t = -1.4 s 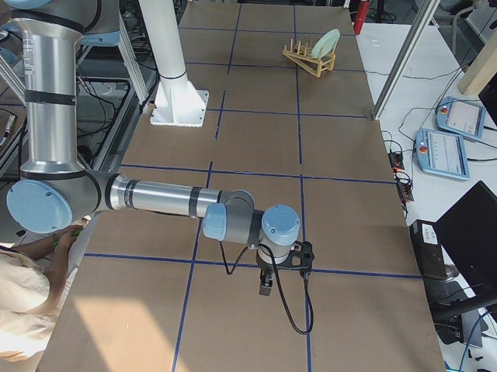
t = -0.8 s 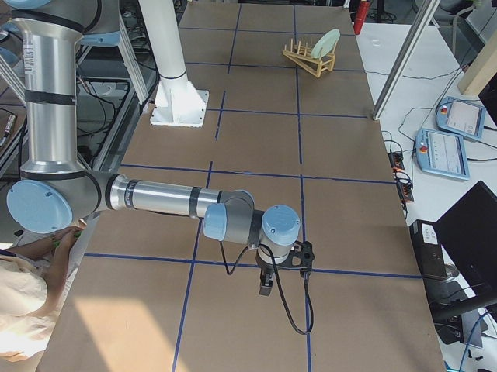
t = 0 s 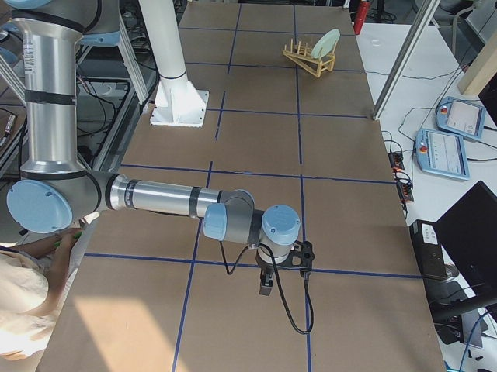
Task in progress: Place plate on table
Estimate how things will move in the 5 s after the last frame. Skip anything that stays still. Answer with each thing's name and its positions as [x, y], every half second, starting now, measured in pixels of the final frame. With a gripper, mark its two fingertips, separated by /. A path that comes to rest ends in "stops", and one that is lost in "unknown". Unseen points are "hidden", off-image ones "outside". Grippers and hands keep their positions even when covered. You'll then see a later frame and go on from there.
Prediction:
pale green plate: [325, 44] [325, 44] [325, 44] [325, 44] [325, 42] [326, 30] [326, 19] [305, 42] [288, 60] [278, 70] [267, 80]
robot's left gripper: outside [312, 8]/[317, 6] [322, 24]/[333, 17] [325, 37]/[335, 31] [330, 37]/[333, 35] [334, 29]/[334, 29] [334, 9]/[335, 9] [320, 30]/[320, 29] [292, 67]/[292, 67] [272, 85]/[273, 86] [267, 84]/[270, 92]

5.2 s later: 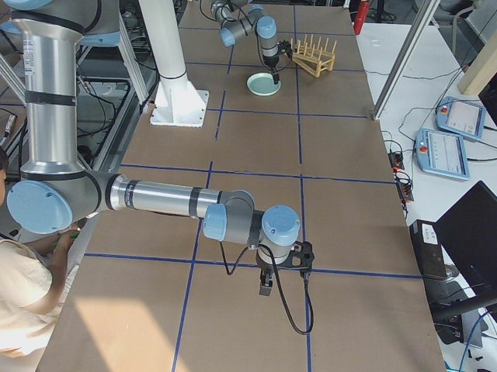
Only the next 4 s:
robot's left gripper: [271, 74]/[275, 84] [298, 35]/[298, 45] outside/[297, 6] outside outside outside stops

